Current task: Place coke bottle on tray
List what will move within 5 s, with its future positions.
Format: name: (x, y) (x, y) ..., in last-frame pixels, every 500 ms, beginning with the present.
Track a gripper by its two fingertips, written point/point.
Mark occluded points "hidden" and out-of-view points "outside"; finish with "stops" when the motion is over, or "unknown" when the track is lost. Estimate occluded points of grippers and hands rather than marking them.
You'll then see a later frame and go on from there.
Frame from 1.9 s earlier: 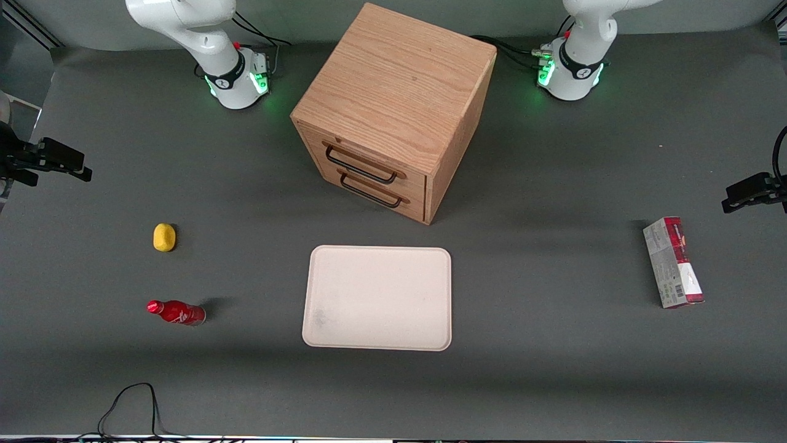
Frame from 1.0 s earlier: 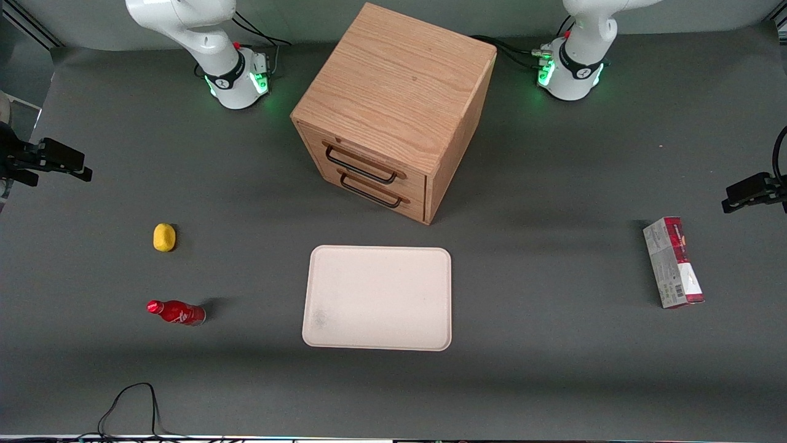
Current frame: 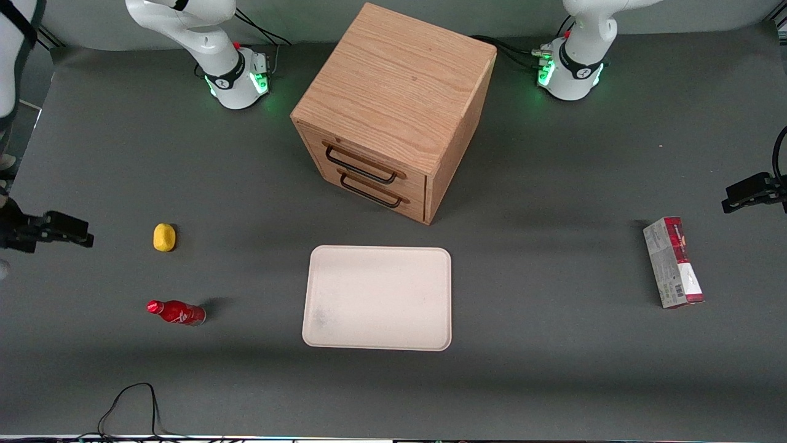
red coke bottle: (178, 313) (178, 313) (178, 313) (178, 313) (178, 313) (178, 313) (178, 313) (167, 314) (134, 281) (97, 240) (167, 254)
gripper: (37, 247)/(90, 242) (43, 270)/(95, 263) (49, 276)/(99, 270) (100, 298)/(143, 293) (134, 312)/(172, 307) (142, 311)/(179, 306) (156, 309)/(172, 307) (149, 311)/(162, 309) (108, 278)/(123, 276) (60, 228)/(78, 225) (154, 231)/(171, 225)

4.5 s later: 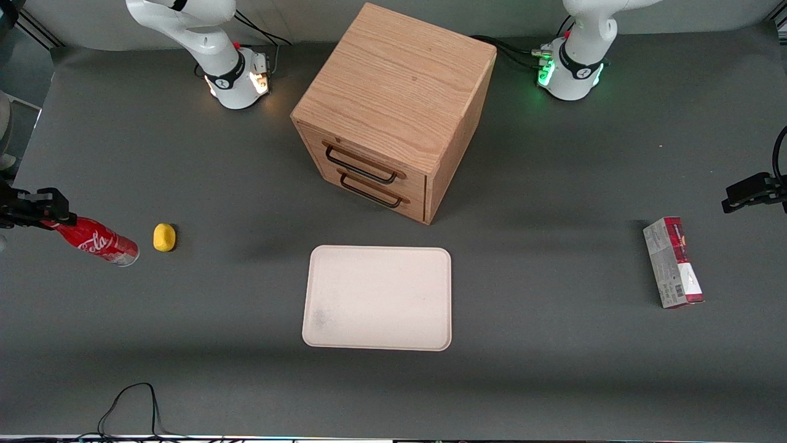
red coke bottle: (96, 239) (170, 254) (243, 270) (305, 285) (311, 298) (317, 309) stops
gripper: (59, 227)/(77, 223) (159, 231)/(176, 224) (268, 234)/(283, 226) (285, 279)/(298, 272) (297, 295)/(309, 289) (299, 302)/(311, 296) (290, 309)/(317, 296) (233, 279)/(278, 258) (154, 222)/(207, 206) (76, 196)/(127, 188) (41, 192)/(94, 186)

